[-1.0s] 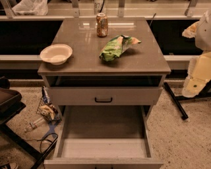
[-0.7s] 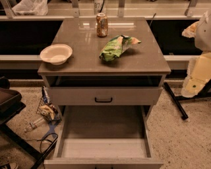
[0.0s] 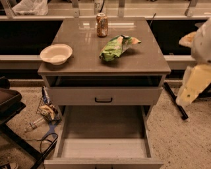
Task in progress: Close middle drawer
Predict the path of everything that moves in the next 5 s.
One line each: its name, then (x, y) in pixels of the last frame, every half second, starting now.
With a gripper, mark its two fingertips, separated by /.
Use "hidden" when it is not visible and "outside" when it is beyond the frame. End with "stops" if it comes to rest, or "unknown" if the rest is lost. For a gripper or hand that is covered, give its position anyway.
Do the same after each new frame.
robot gripper: (179, 43)/(179, 104) (170, 72)/(167, 129) (159, 105)/(151, 153) (147, 140)/(143, 161) (143, 151)/(142, 159) (142, 155)/(142, 158) (139, 161)/(139, 164) (137, 166)/(136, 168) (134, 168)/(134, 168) (132, 167)/(132, 168) (129, 166)/(129, 168)

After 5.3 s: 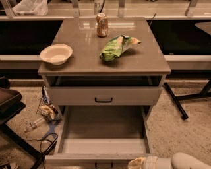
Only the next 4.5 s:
gray drawer with black handle: (104, 136) (103, 132) (103, 129) (103, 124) (104, 119) (104, 116) stops
robot gripper: (128, 165)/(128, 167) (123, 159)/(123, 161) (119, 152)/(119, 155) (117, 145)/(117, 147) (116, 137)/(116, 139) (114, 131)/(114, 133) (114, 129)/(114, 131) (113, 127)/(113, 128) (114, 123)/(114, 124) (115, 119)/(115, 121)

